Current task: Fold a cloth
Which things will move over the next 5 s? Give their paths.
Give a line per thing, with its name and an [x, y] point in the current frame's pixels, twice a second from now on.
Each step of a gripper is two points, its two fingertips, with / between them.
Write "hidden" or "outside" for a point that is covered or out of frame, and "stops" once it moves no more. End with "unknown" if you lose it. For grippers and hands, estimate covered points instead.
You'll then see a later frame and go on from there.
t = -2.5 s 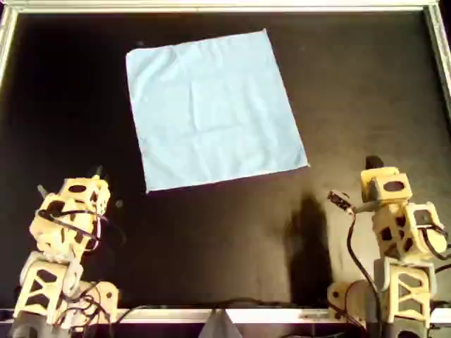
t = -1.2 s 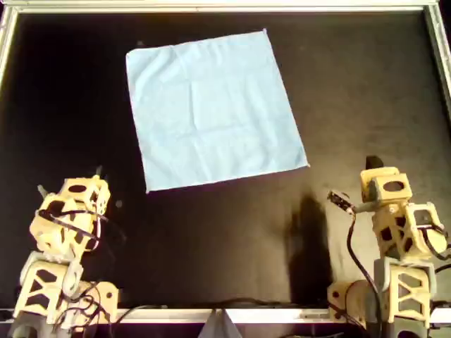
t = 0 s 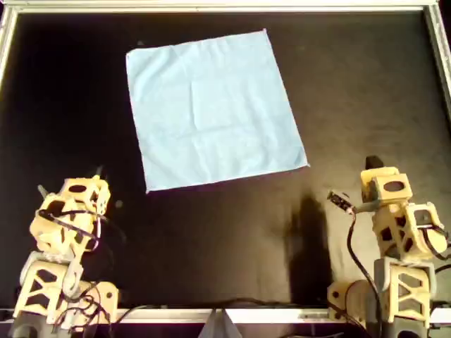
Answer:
left gripper: [100, 167]/[97, 169] [100, 167]/[97, 169] [108, 172]/[104, 173] [117, 200]/[115, 196] [132, 204]/[134, 194] [138, 193]/[143, 183] [141, 193]/[145, 182] [143, 193]/[146, 182] [144, 194]/[148, 182] [146, 195]/[151, 184] [149, 195]/[155, 184]
right gripper: [374, 159]/[371, 156] [374, 159]/[371, 156] [365, 158]/[362, 155] [340, 170]/[337, 165] [316, 198]/[312, 191] [310, 185]/[305, 178] [308, 174]/[303, 165] [307, 172]/[302, 163] [308, 171]/[303, 162] [306, 168]/[301, 157] [309, 175]/[303, 165]

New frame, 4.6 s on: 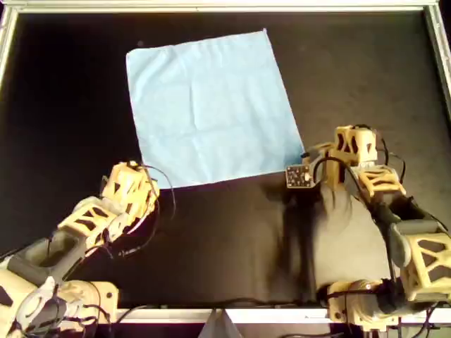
light blue cloth: [212, 111] [212, 111] [212, 111] [212, 111] [212, 111] [212, 111] [212, 111] [212, 111] [214, 112] [221, 120] [221, 125]
left gripper: [147, 196]/[152, 184] [149, 195]/[156, 184] [150, 195]/[156, 184] [152, 193]/[158, 181] [154, 190]/[160, 180] [155, 188]/[160, 179] [156, 186]/[161, 178] [159, 183]/[161, 180] [158, 184]/[160, 181] [156, 188]/[158, 185] [153, 190]/[155, 187]
right gripper: [306, 168]/[301, 156] [309, 177]/[304, 167] [304, 173]/[298, 163] [297, 169]/[291, 156] [295, 167]/[288, 154] [295, 166]/[289, 155] [295, 166]/[289, 155] [295, 165]/[292, 161] [295, 169]/[293, 165] [299, 183]/[297, 180] [299, 188]/[297, 184]

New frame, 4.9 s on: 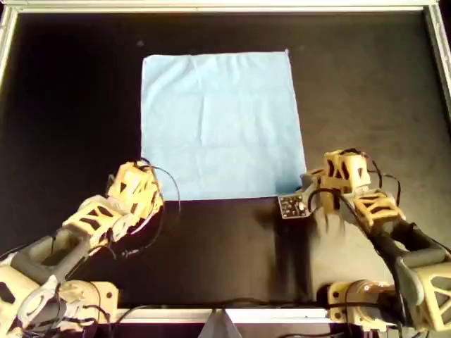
light blue cloth: [221, 127] [221, 119] [218, 105] [216, 92] [216, 87] [218, 85] stops
left gripper: [153, 194]/[155, 192] [153, 173]/[155, 170] [147, 135]/[149, 132] [140, 95]/[142, 92] [140, 76]/[141, 73] [138, 73]/[141, 65] [137, 75]/[141, 62] [127, 68]/[130, 55] [109, 72]/[110, 61] [98, 109]/[98, 99] [88, 146]/[87, 138]
right gripper: [299, 192]/[297, 188] [299, 173]/[297, 170] [293, 125]/[291, 122] [282, 84]/[280, 81] [285, 67]/[283, 63] [294, 63]/[291, 57] [302, 68]/[302, 56] [314, 58]/[314, 44] [334, 58]/[334, 42] [342, 99]/[343, 85] [350, 139]/[352, 128]

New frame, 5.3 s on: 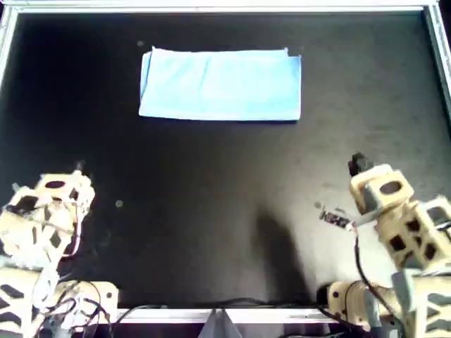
left gripper: [82, 168]/[80, 161] [92, 173]/[90, 168] [101, 179]/[99, 175] [102, 178]/[100, 175] [101, 171]/[98, 170] [100, 165]/[96, 167] [103, 173]/[101, 171] [115, 173]/[117, 164] [132, 145]/[137, 133] [142, 130]/[147, 118] [145, 124]/[151, 112]
right gripper: [354, 163]/[358, 154] [354, 171]/[358, 162] [354, 178]/[358, 170] [353, 178]/[357, 170] [349, 170]/[348, 163] [348, 163]/[345, 156] [339, 168]/[337, 159] [309, 170]/[308, 158] [292, 149]/[289, 137] [290, 134]/[285, 122] [289, 126]/[284, 114]

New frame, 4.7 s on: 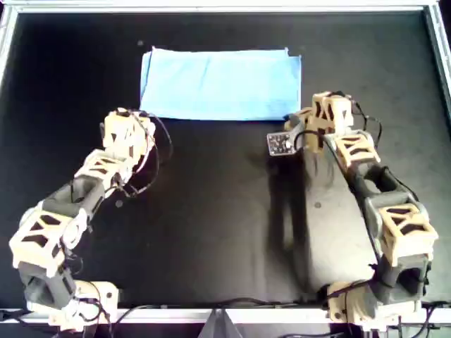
light blue cloth: [221, 85] [221, 85] [221, 85] [221, 85] [221, 85] [221, 85] [221, 85] [221, 85] [221, 86] [221, 86] [218, 99]
left gripper: [144, 127]/[149, 115] [146, 123]/[152, 110] [148, 118]/[153, 104] [149, 115]/[153, 99] [150, 113]/[154, 103] [151, 112]/[153, 106] [151, 111]/[153, 108] [151, 111]/[153, 108] [151, 111]/[153, 108] [151, 111]/[153, 108] [148, 127]/[150, 123]
right gripper: [289, 129]/[284, 117] [289, 124]/[284, 112] [289, 121]/[284, 109] [288, 120]/[283, 108] [288, 120]/[283, 109] [287, 120]/[284, 114] [288, 122]/[284, 115] [289, 122]/[285, 114] [290, 120]/[286, 114] [291, 118]/[288, 114] [291, 131]/[288, 127]

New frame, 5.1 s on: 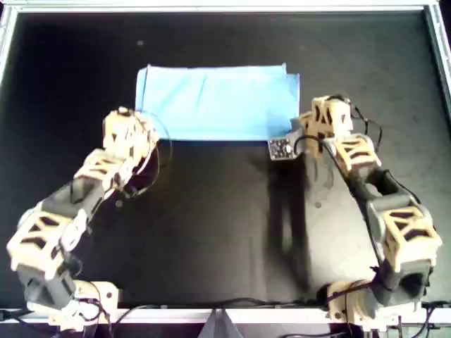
light blue cloth: [217, 104] [219, 125] [217, 141] [216, 148] stops
left gripper: [147, 132]/[149, 128] [148, 157]/[150, 154] [145, 171]/[147, 168] [143, 180]/[146, 175] [139, 188]/[142, 179] [127, 182]/[128, 172] [114, 164]/[108, 158] [96, 153]/[89, 154] [98, 155]/[91, 156] [104, 163]/[100, 165] [105, 163]/[101, 165]
right gripper: [290, 135]/[288, 132] [297, 147]/[295, 144] [291, 168]/[288, 164] [292, 176]/[290, 172] [295, 185]/[292, 176] [310, 185]/[308, 175] [332, 178]/[333, 169] [333, 183]/[335, 174] [317, 199]/[319, 188] [304, 193]/[305, 181] [297, 189]/[294, 177]

